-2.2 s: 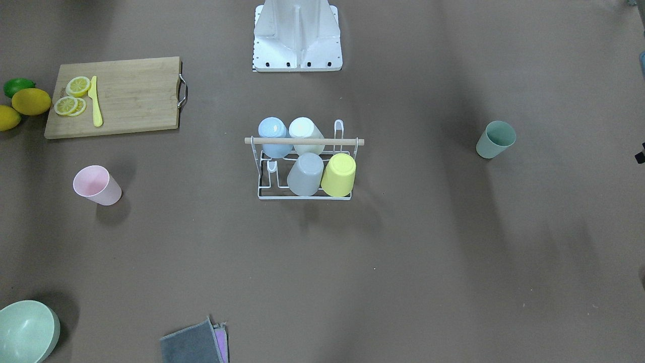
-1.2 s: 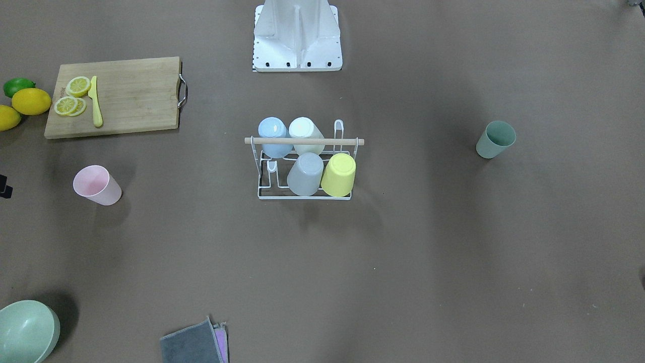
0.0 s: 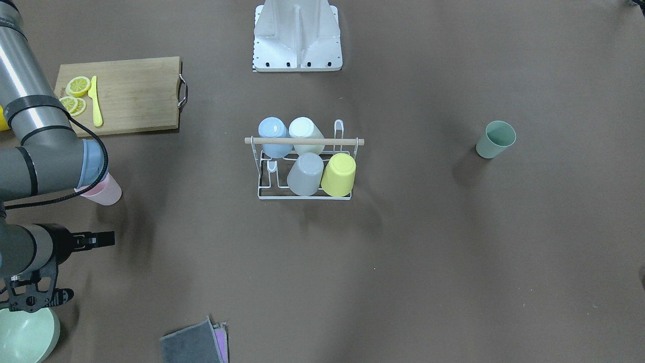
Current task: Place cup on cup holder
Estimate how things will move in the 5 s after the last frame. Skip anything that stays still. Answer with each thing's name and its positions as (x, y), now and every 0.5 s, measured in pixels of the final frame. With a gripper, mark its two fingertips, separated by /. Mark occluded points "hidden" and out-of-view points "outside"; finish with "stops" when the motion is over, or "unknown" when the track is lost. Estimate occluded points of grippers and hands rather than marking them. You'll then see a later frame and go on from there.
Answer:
pink cup: (98, 186) (98, 186) (98, 186) hidden hidden hidden hidden hidden hidden (120, 212) (100, 189)
robot's left gripper: outside (620, 204)/(581, 217) (557, 187)/(520, 195) (530, 174)/(495, 179) (525, 166)/(491, 170) (525, 152)/(491, 154) (522, 148)/(488, 150) (518, 145)/(485, 147) (512, 141)/(481, 143) (501, 139)/(478, 140) (508, 141)/(485, 144)
robot's right gripper: (108, 238)/(64, 243) (110, 222)/(67, 225) (109, 207)/(67, 211) (116, 201)/(76, 204) (119, 197)/(80, 200) (118, 195)/(79, 198) (121, 191)/(84, 195) (119, 190)/(90, 193) (114, 197)/(87, 203) (138, 209)/(119, 227) (134, 177)/(131, 206)

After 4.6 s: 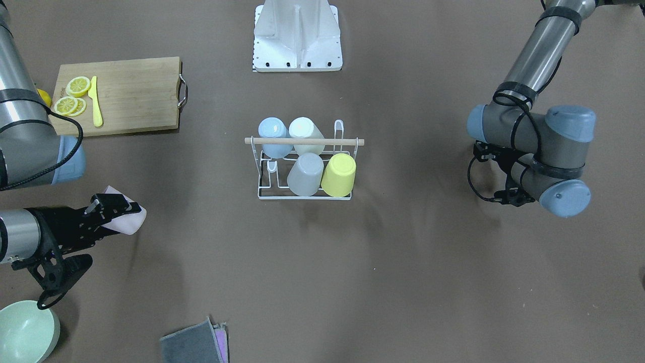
pink cup: (120, 212) (98, 185) (75, 159) (83, 151) (120, 160) (156, 168) (196, 166) (234, 163) (252, 161) (264, 159) (269, 157)
green cup: hidden hidden (580, 187) (593, 203) (618, 236) (642, 268) (599, 242) (551, 215) (458, 181) (392, 151) (366, 126)
robot's left gripper: (501, 139)/(478, 140) (510, 142)/(487, 145) (554, 169)/(531, 175) (615, 211)/(593, 219) outside outside outside/(637, 241) (575, 229)/(542, 214) (473, 194)/(438, 180) (407, 156)/(375, 144) (385, 134)/(354, 123)
robot's right gripper: (139, 208)/(121, 227) (132, 170)/(132, 201) (90, 129)/(108, 166) (69, 129)/(86, 164) (124, 141)/(136, 170) (159, 148)/(170, 174) (201, 147)/(214, 171) (235, 144)/(250, 168) (256, 142)/(272, 165) (264, 141)/(281, 164) (268, 138)/(285, 160)

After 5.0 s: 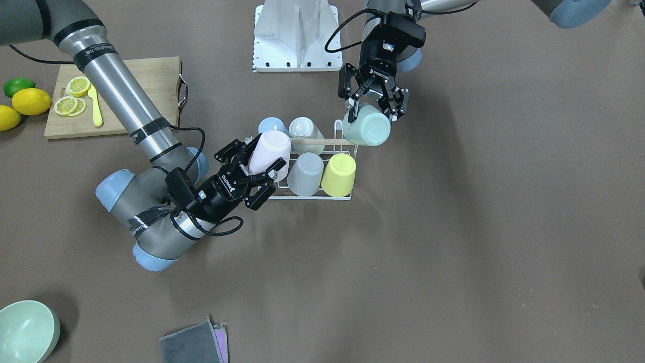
pink cup: (269, 156) (269, 165) (270, 172) stops
green cup: (366, 126) (359, 121) (353, 119) (347, 121) (342, 122) (341, 129) (340, 134) stops
robot's left gripper: (385, 135)/(355, 124) (374, 122)/(345, 112) (370, 127)/(341, 118) (361, 129)/(333, 121) (360, 129)/(332, 121) (371, 129)/(340, 122) (383, 128)/(343, 119) (439, 152)/(390, 140) (582, 217)/(524, 210) (644, 253)/(590, 252) (637, 249)/(591, 244)
robot's right gripper: (268, 138)/(284, 160) (269, 136)/(287, 159) (250, 142)/(273, 175) (188, 174)/(214, 222) (126, 238)/(164, 261) (128, 251)/(136, 231) (126, 188)/(102, 173) (78, 154)/(38, 159) (33, 138)/outside outside outside

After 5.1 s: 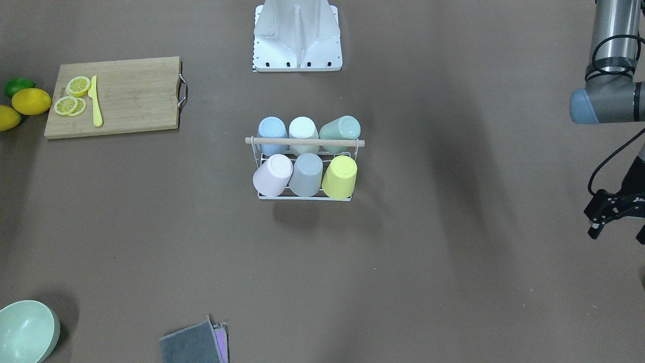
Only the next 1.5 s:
robot's left gripper: (638, 242)/(593, 237) outside outside outside

